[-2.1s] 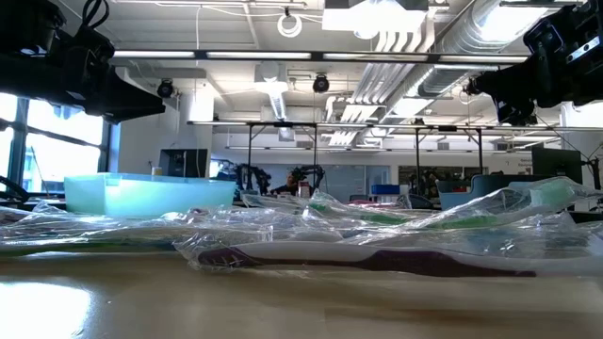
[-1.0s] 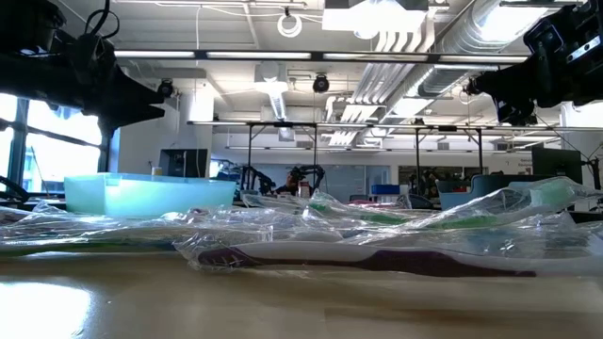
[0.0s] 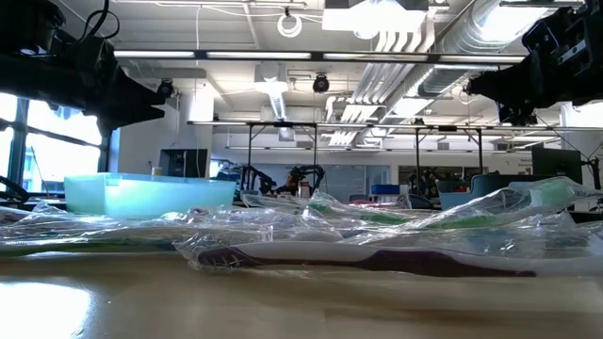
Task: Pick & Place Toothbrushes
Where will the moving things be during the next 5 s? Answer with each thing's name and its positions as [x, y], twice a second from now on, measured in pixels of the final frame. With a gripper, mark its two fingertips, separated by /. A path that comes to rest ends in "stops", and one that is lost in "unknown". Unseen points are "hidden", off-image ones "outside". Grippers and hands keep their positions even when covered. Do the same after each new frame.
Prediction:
robot's right gripper: [470, 87]/[470, 87] [470, 87]/[470, 87] [468, 87]/[468, 87] [466, 90]/[466, 90] [466, 87]/[466, 87] [467, 57]/[467, 57] [450, 38]/[450, 38] [409, 17]/[409, 17] [368, 12]/[368, 12] [364, 18]/[364, 18] [363, 14]/[363, 14]

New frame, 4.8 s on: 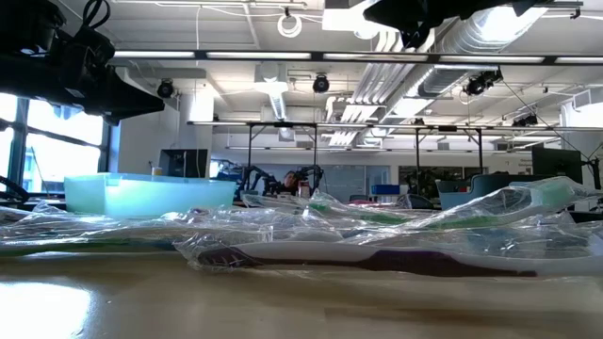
robot's right gripper: [364, 17]/[364, 17] [357, 51]/[357, 51] [349, 118]/[349, 118] [351, 141]/[351, 141] [360, 153]/[361, 153] [358, 154]/[363, 152] [364, 171]/[368, 168] [372, 215]/[376, 205] [370, 219]/[373, 214] stops

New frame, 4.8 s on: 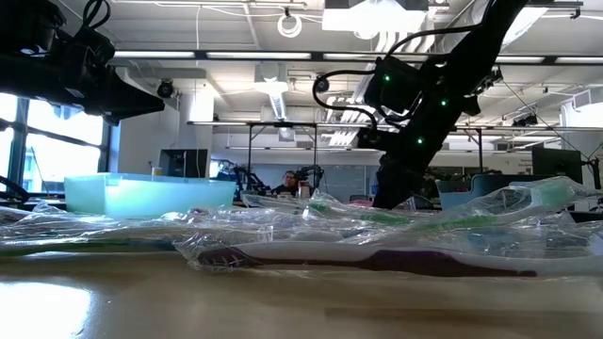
wrapped pink and white toothbrush: hidden hidden hidden [344, 154] [340, 114] [337, 74] [334, 60] [330, 52] [313, 45] [291, 39] [294, 35]
robot's left gripper: [162, 113]/[161, 110] [162, 113]/[161, 110] [162, 113]/[161, 110] [162, 113]/[161, 110] [162, 113]/[161, 110] [163, 111]/[161, 108] [163, 111]/[162, 105] [167, 99]/[164, 86] [168, 81]/[163, 63] [166, 60]/[154, 40] [180, 79]/[171, 59]
robot's right gripper: [371, 217]/[372, 216] [371, 217]/[372, 216] [369, 211]/[370, 210] [354, 140]/[355, 140] [355, 86]/[355, 87] [351, 82]/[352, 83] [346, 71]/[347, 73] [345, 69]/[346, 71] [324, 62]/[325, 64] [306, 59]/[307, 61] [305, 53]/[306, 56]

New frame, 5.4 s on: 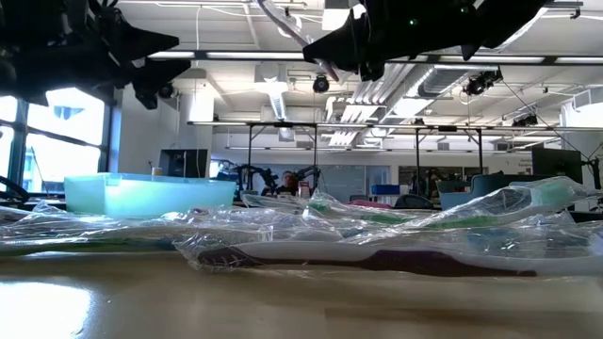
wrapped pink and white toothbrush: [294, 34] [294, 34] [293, 33] [286, 50] [282, 48] stops
robot's left gripper: [192, 65]/[180, 44] [207, 51]/[196, 34] [250, 36]/[244, 17] [268, 32]/[260, 11] [268, 35]/[260, 15] [268, 37]/[261, 17] [277, 42]/[270, 22] [275, 38]/[271, 24] [274, 34]/[272, 28] stops
robot's right gripper: [305, 53]/[306, 56] [305, 52]/[306, 55] [305, 48]/[306, 51] [299, 77]/[300, 79] [290, 60]/[291, 63] stops

